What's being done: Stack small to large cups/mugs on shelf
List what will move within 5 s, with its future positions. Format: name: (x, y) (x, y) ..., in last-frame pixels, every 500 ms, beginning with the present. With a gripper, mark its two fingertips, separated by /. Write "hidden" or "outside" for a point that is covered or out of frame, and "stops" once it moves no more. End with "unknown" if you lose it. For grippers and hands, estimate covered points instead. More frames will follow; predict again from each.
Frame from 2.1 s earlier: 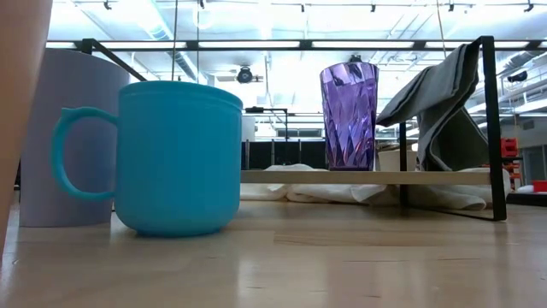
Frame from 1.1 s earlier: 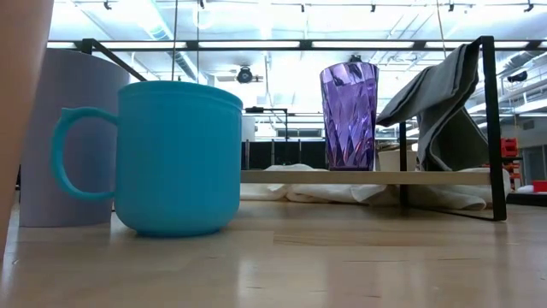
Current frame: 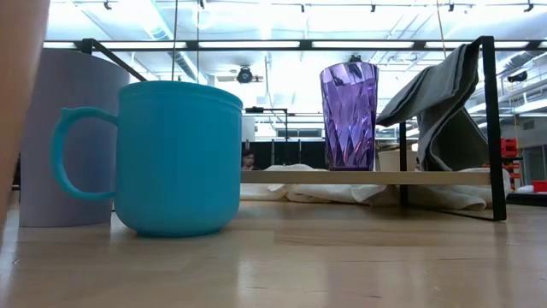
lavender tumbler cup: (72, 138) (72, 138) (72, 138) (72, 138) (72, 138) (72, 138) (72, 138) (72, 138) (81, 137) (107, 105) (161, 70)
robot's left gripper: outside outside outside (33, 11)/outside (77, 42)/(69, 20) (88, 50)/(80, 31) (99, 65)/(95, 50) (83, 84)/(76, 76) (80, 80)/(79, 80) (100, 53)/(100, 52) (155, 6)/(155, 5)

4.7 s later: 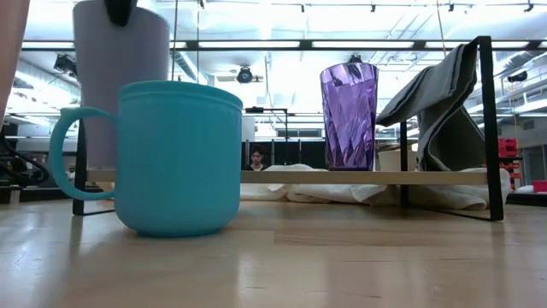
lavender tumbler cup: (121, 84) (188, 61) (227, 103) (262, 103) (271, 104) (269, 118) (278, 105) (269, 116) (265, 123) (267, 124) (268, 127)
robot's left gripper: (117, 25)/(116, 25) (186, 26)/(186, 26) (226, 66)/(226, 66) (259, 67)/(259, 67) (268, 71)/(268, 70) (264, 83)/(264, 83) (271, 74)/(271, 74) (254, 90)/(254, 90) (263, 90)/(263, 90) (265, 91)/(265, 91) (265, 97)/(265, 97)

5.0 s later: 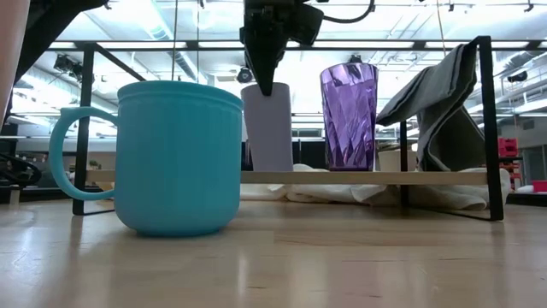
robot's left gripper: (265, 97)/(265, 97) (266, 99)/(267, 95) (266, 99)/(268, 94) (266, 94)/(268, 86) (288, 55)/(292, 40) outside outside outside outside outside outside
robot's right gripper: outside outside outside outside outside outside outside (442, 40)/(448, 47) (441, 103)/(448, 103) (450, 118)/(457, 120) (443, 138)/(449, 140)

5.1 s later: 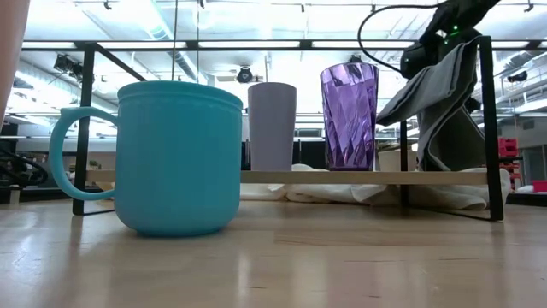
black mug: hidden hidden hidden hidden hidden hidden hidden hidden hidden (408, 70) (353, 0)
robot's right gripper: (440, 139)/(446, 141) (446, 151)/(452, 153) (444, 156)/(451, 158) (440, 163)/(447, 165) (443, 163)/(444, 164) (448, 162)/(449, 162) (460, 147)/(460, 147) (464, 139)/(464, 139) (450, 111)/(450, 112) (423, 51)/(423, 52) outside

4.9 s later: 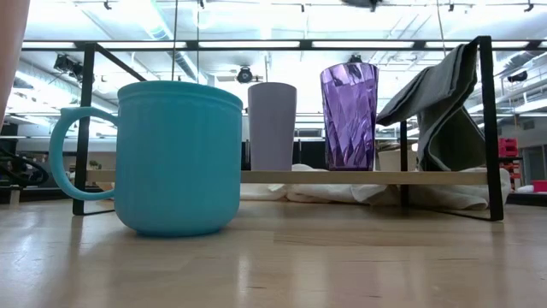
black mug: (362, 0) (314, 0) (279, 0) (270, 1) (267, 2) (264, 2) (265, 3) (275, 3) (272, 3) (262, 9) (250, 25)

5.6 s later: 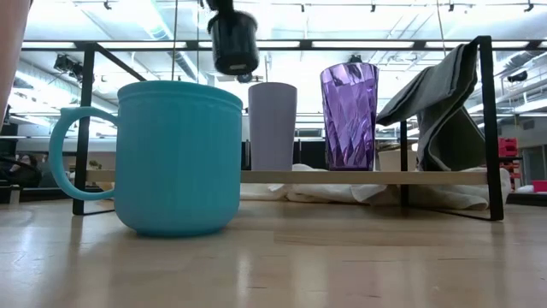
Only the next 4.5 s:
black mug: (234, 44) (228, 86) (219, 86) (219, 101) hidden hidden hidden hidden hidden hidden
robot's left gripper: (235, 26)/(235, 25) (229, 69)/(229, 68) (223, 68)/(223, 67) (213, 91)/(213, 90) (221, 97)/(221, 97) (209, 124)/(209, 124) (211, 123)/(211, 122) (204, 123)/(204, 122) stops

